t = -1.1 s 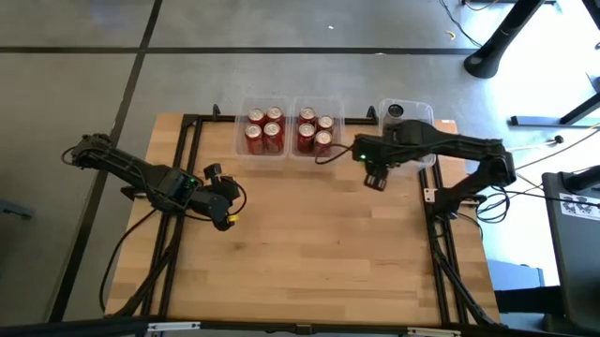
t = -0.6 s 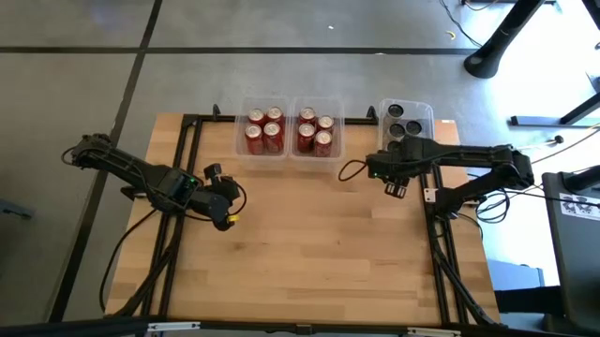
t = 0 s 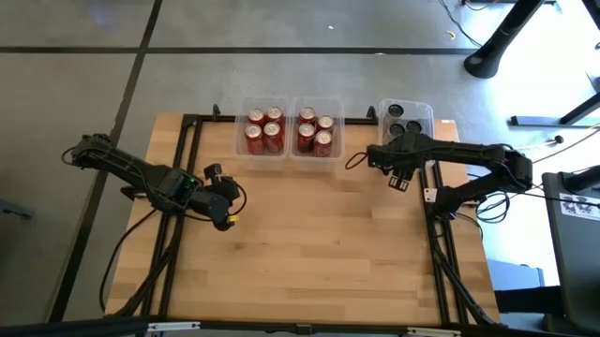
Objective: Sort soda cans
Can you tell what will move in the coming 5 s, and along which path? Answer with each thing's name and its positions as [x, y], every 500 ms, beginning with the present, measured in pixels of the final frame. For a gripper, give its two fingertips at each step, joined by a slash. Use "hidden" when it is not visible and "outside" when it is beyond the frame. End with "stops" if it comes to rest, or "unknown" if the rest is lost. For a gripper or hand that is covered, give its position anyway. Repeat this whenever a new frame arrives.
clear plastic bin of gray cans: [407, 134] [407, 134] [398, 134] [386, 135] [375, 133] [371, 133] stops
robot's left gripper: [240, 195]/[240, 195] [240, 195]/[240, 195] [240, 195]/[240, 195] [241, 195]/[241, 195] [242, 195]/[242, 195] [242, 195]/[242, 195] [242, 195]/[242, 195] [247, 195]/[247, 195] [247, 185]/[247, 185] [240, 190]/[240, 190] [236, 192]/[236, 192]
robot's right gripper: [405, 168]/[411, 157] [400, 166]/[401, 162] [395, 164]/[395, 163] [382, 164]/[382, 163] [369, 159]/[369, 157] [362, 160]/[363, 158] [365, 163]/[366, 155] [362, 166]/[365, 158] [350, 168]/[350, 167] [368, 178]/[368, 177] [377, 174]/[377, 173]

